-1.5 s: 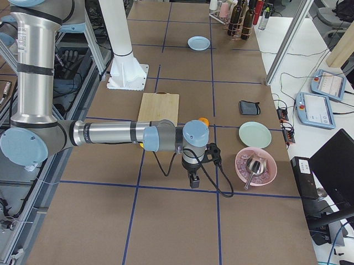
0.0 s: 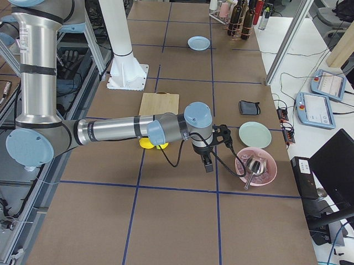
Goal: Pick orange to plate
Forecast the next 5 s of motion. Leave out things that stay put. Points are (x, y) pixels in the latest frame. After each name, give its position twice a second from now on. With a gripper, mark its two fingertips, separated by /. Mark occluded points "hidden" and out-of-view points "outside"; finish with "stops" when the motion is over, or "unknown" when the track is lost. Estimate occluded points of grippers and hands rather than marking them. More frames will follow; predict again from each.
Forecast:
light blue plate: (199, 43) (199, 43) (199, 43) (199, 43) (199, 44) (199, 45) (199, 54) (199, 67) (199, 78) stops
robot's left gripper: outside outside/(202, 0) (200, 17)/(198, 20) (198, 31)/(197, 34) (198, 37)/(198, 40) (198, 40)/(198, 40) (202, 41)/(202, 41) (202, 59)/(202, 59) (198, 70)/(198, 71) (197, 68)/(198, 71) (201, 45)/(199, 51)

